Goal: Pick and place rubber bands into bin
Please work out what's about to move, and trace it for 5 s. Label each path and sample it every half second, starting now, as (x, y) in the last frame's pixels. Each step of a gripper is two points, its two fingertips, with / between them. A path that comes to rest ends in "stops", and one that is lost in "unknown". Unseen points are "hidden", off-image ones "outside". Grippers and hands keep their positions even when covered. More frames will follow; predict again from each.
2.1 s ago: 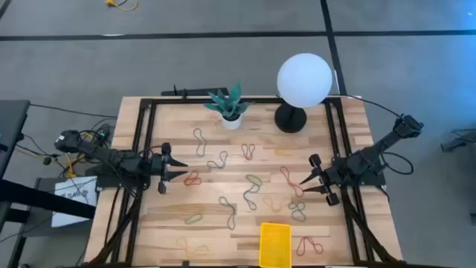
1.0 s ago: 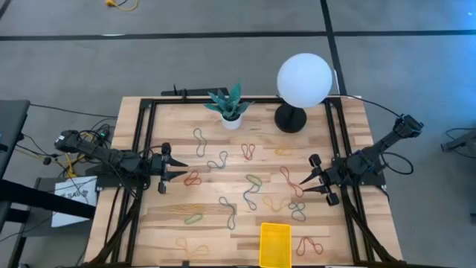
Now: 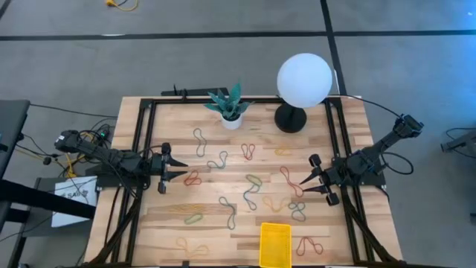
robot's left gripper: (188, 167)/(188, 172) (188, 166)/(188, 171) (188, 167)/(188, 172) (188, 163)/(187, 169) (192, 152)/(192, 157) (195, 153)/(196, 158) (195, 150)/(196, 155) (194, 150)/(196, 154) (194, 148)/(195, 152) (210, 155)/(211, 160) (218, 161)/(220, 165)
robot's right gripper: (302, 190)/(300, 185) (302, 191)/(300, 185) (304, 196)/(301, 191) (308, 201)/(306, 197) (310, 203)/(308, 198) (312, 201)/(310, 196) (305, 166)/(305, 159) (306, 155)/(307, 148) (294, 152)/(295, 145) (275, 160)/(275, 154) (269, 163)/(270, 157)

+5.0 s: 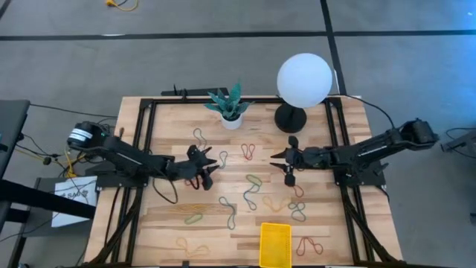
blue rubber band: (218, 160) (218, 160) (231, 173) (245, 185) (264, 213) (281, 247) (280, 240) (275, 234) stops
robot's left gripper: (218, 161)/(220, 165) (224, 161)/(226, 165) (222, 164)/(223, 165) (239, 174)/(239, 174) (265, 213)/(265, 213) (279, 243)/(279, 243) (278, 236)/(278, 239) (274, 224)/(274, 228) (273, 223)/(272, 227) (250, 193)/(251, 198) (218, 165)/(220, 169)
robot's right gripper: (269, 163)/(270, 157) (268, 155)/(269, 150) (268, 155)/(269, 150) (270, 162)/(270, 157) (279, 176)/(279, 171) (280, 176)/(281, 171) (282, 181)/(282, 176) (282, 180)/(282, 175) (283, 185)/(283, 180) (299, 200)/(299, 196) (299, 208)/(300, 204)

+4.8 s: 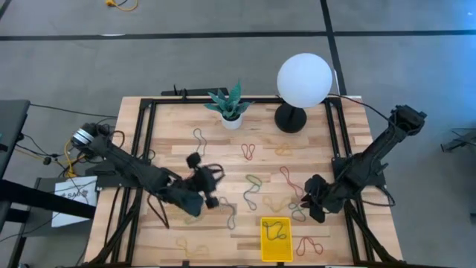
blue rubber band: (297, 211) (297, 211) (291, 221) (285, 230) (279, 237) (272, 234) stops
blue rubber band: (228, 213) (228, 213) (228, 213) (228, 213) (228, 213) (228, 213) (228, 213) (228, 213) (228, 213) (250, 217) (267, 223)
robot's left gripper: (222, 170)/(224, 174) (219, 161)/(221, 164) (224, 161)/(226, 165) (225, 158)/(226, 162) (226, 160)/(227, 163) (225, 163)/(226, 167) (229, 182)/(229, 185) (236, 204)/(235, 208) (230, 204)/(229, 208) (240, 207)/(240, 207) (265, 212)/(265, 212)
robot's right gripper: (301, 206)/(301, 201) (295, 209)/(296, 204) (296, 204)/(296, 203) (287, 208)/(287, 208) (276, 228)/(276, 228) (272, 234)/(271, 229) (268, 222)/(267, 216) (268, 219)/(268, 214) (270, 219)/(269, 214) (273, 219)/(273, 214) (293, 197)/(295, 191)

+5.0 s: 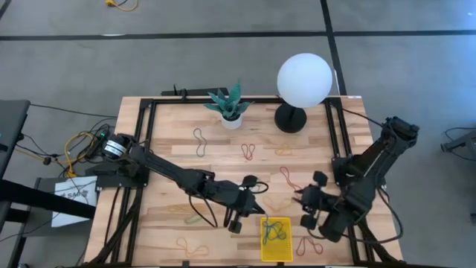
blue rubber band: (267, 223) (276, 229) stops
robot's left gripper: (265, 212)/(265, 212) (274, 227)/(274, 227) (274, 229)/(273, 230) (269, 224)/(268, 228) (238, 178)/(238, 182) (215, 164)/(216, 168) (223, 169)/(223, 172) stops
robot's right gripper: (293, 197)/(295, 191) (293, 194)/(295, 189) (292, 192)/(294, 187) (285, 187)/(286, 182) (286, 183)/(287, 177) (280, 183)/(281, 177) (258, 195)/(257, 190) (250, 199)/(247, 191) (249, 190)/(247, 183) (250, 195)/(249, 190) (251, 198)/(251, 197)

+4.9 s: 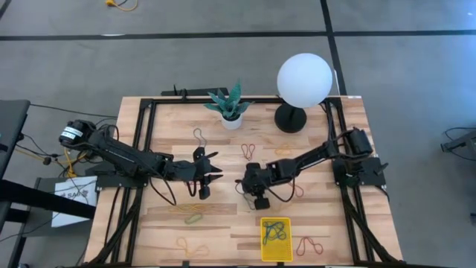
blue rubber band: (251, 197) (273, 215) (284, 229) (278, 235) (273, 241) stops
blue rubber band: (200, 142) (200, 142) (200, 142) (200, 142) (200, 142) (200, 142) (200, 142) (200, 142) (202, 146) hidden (247, 176)
robot's left gripper: (223, 172)/(223, 175) (223, 172)/(223, 175) (223, 171)/(223, 174) (222, 171)/(223, 174) (221, 171)/(222, 174) (214, 153)/(216, 155) (204, 138)/(206, 139) (205, 140)/(208, 141) (203, 142)/(206, 143) (207, 146)/(207, 146) (244, 160)/(244, 160)
robot's right gripper: (249, 196)/(249, 195) (267, 204)/(267, 204) (278, 227)/(278, 226) (278, 232)/(277, 231) (278, 232)/(276, 228) (292, 209)/(289, 206) (290, 185)/(289, 181) (286, 166)/(285, 162) (298, 154)/(298, 150) (295, 152)/(295, 149) (292, 156)/(291, 153)

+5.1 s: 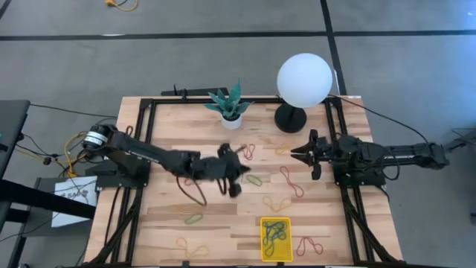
blue rubber band: (247, 176) (262, 206) (277, 237) (274, 237) stops
robot's left gripper: (251, 169)/(251, 169) (273, 220)/(273, 220) (280, 233)/(280, 233) (278, 231)/(279, 235) (264, 202)/(264, 207) (223, 159)/(225, 164) (195, 155)/(198, 159) (195, 171)/(197, 174) (186, 176)/(188, 179) (185, 178)/(187, 181) (189, 177)/(189, 177)
robot's right gripper: (290, 155)/(290, 152) (290, 153)/(290, 150) (290, 155)/(290, 152) (290, 155)/(290, 151) (288, 156)/(288, 153) (288, 157)/(287, 153) (283, 155)/(283, 151) (281, 156)/(281, 152) stops

